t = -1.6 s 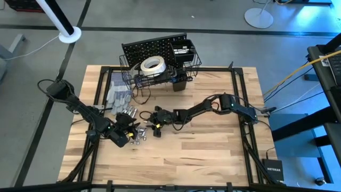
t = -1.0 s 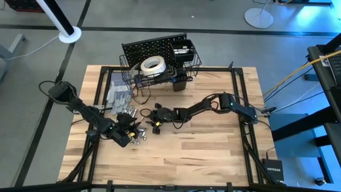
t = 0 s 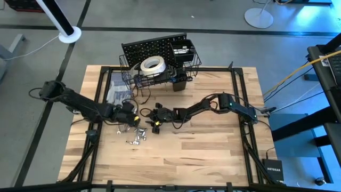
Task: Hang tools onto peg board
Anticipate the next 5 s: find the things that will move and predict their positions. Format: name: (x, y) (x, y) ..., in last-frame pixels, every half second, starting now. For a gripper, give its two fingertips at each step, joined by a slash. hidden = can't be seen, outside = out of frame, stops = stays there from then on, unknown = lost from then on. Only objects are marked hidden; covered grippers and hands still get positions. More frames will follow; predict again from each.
robot's left gripper: (133, 113)/(138, 116) (133, 113)/(138, 116) (134, 113)/(136, 115) (138, 116)/(140, 118) (141, 118)/(141, 120) (140, 122)/(141, 127) (141, 122)/(141, 126) (142, 121)/(142, 125) stops

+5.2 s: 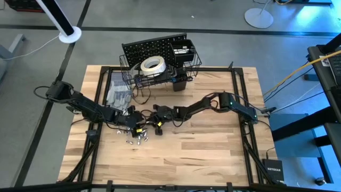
chrome socket: (145, 122) (149, 118) (164, 90) (184, 48) stops
robot's right gripper: (146, 124)/(146, 121) (150, 120)/(149, 117) (159, 104)/(159, 101) (184, 45)/(187, 42) (182, 46)/(187, 40) (182, 88)/(183, 78) (166, 125)/(167, 117) (154, 131)/(154, 124) (147, 131)/(147, 125) (145, 131)/(145, 125) (145, 129)/(145, 127)

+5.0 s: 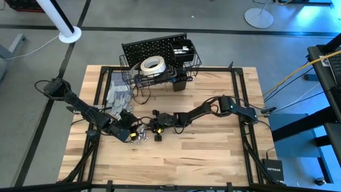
chrome socket: (145, 129) (152, 113) (170, 77) (185, 45) (186, 48) (186, 51) stops
robot's right gripper: (145, 129)/(145, 127) (150, 118)/(150, 115) (167, 77)/(168, 74) (182, 45)/(184, 43) (181, 46)/(187, 40) (179, 91)/(181, 81) (167, 125)/(167, 118) (156, 141)/(155, 132) (148, 144)/(146, 135) (147, 141)/(146, 135) (147, 141)/(146, 138)

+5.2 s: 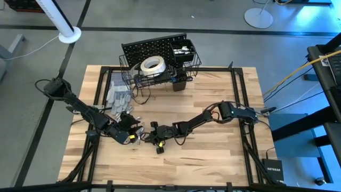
chrome socket: (145, 140) (150, 125) (163, 93) (177, 62) (183, 49) (181, 51) stops
robot's right gripper: (147, 140)/(147, 139) (148, 133)/(147, 131) (163, 93)/(164, 91) (186, 44)/(188, 42) (184, 44)/(189, 40) (174, 88)/(176, 78) (160, 128)/(160, 120) (150, 138)/(149, 129) (145, 139)/(144, 130) (143, 139)/(142, 134) (144, 138)/(143, 136)

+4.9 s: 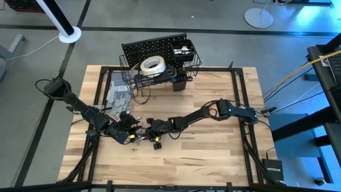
chrome socket: (141, 137) (153, 111) (166, 85) (174, 68) (180, 57) (182, 52) stops
short chrome socket: (137, 143) (132, 148) (127, 153) (120, 159) (111, 167) hidden hidden hidden hidden hidden hidden
robot's left gripper: (140, 122)/(142, 126) (140, 122)/(142, 126) (140, 122)/(142, 126) (140, 122)/(142, 126) (140, 122)/(142, 126) (140, 123)/(142, 127) (143, 121)/(146, 127) (130, 134)/(131, 142) (126, 137)/(127, 145) (128, 138)/(128, 144) (127, 139)/(127, 141)
robot's right gripper: (144, 138)/(143, 136) (150, 132)/(149, 130) (160, 99)/(161, 96) (183, 48)/(185, 45) (181, 46)/(187, 40) (182, 93)/(184, 84) (185, 132)/(186, 124) (179, 140)/(181, 134) stops

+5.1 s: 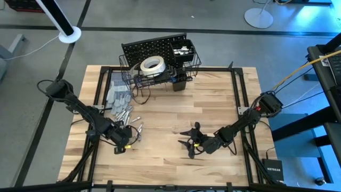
small chrome socket: hidden hidden hidden (173, 57) (178, 53) stops
robot's left gripper: (126, 139)/(126, 141) (139, 137)/(139, 140) (161, 88)/(162, 91) (175, 46)/(177, 48) (179, 38)/(182, 42) (162, 50)/(166, 58) (129, 99)/(131, 107) (127, 130)/(130, 135) (130, 132)/(133, 137) (130, 132)/(133, 137) (129, 132)/(130, 135)

